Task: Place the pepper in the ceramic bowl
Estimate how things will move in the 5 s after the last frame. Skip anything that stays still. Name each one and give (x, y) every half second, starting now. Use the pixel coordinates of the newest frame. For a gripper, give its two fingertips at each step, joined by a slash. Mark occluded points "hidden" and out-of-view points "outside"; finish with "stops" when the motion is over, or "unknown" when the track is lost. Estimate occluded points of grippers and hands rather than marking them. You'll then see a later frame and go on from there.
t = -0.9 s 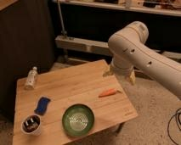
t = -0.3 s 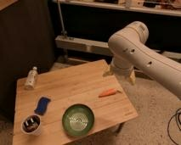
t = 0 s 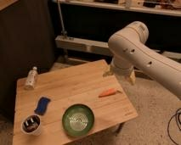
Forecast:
robot's right gripper: (130, 83)/(105, 76) (130, 83)/(105, 76) (129, 83)/(105, 76) (126, 87)/(104, 77) (119, 96)/(100, 85) (111, 106)/(95, 96) (112, 105)/(95, 95) (115, 98)/(99, 87) (113, 98)/(100, 87) (114, 96)/(102, 85) (111, 95)/(105, 89)

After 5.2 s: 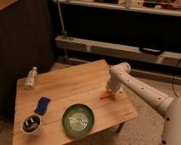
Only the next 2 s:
orange pepper: (110, 94) (108, 93) (107, 91) (96, 101) (83, 114)
robot's right gripper: (110, 94)/(107, 90) (109, 91)/(108, 91) (107, 89)/(106, 88) (96, 98)/(95, 97) (83, 110)/(77, 109)

